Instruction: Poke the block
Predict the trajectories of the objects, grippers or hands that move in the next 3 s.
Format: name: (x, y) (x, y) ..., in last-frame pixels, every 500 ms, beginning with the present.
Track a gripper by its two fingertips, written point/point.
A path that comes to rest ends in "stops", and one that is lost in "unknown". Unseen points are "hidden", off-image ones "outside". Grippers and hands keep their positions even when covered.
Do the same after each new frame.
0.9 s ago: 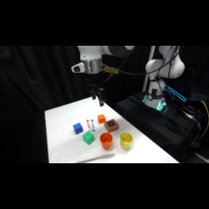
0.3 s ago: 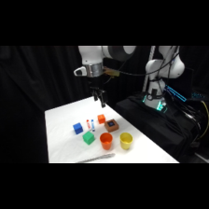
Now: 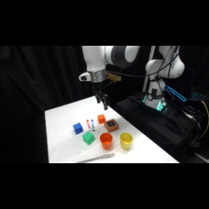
robot gripper: (99, 103)/(106, 109) (104, 110)/(108, 114) (107, 115)/(108, 116) (109, 118)/(110, 119) (110, 121)/(111, 122) (111, 120)/(112, 121) (112, 119)/(112, 121)

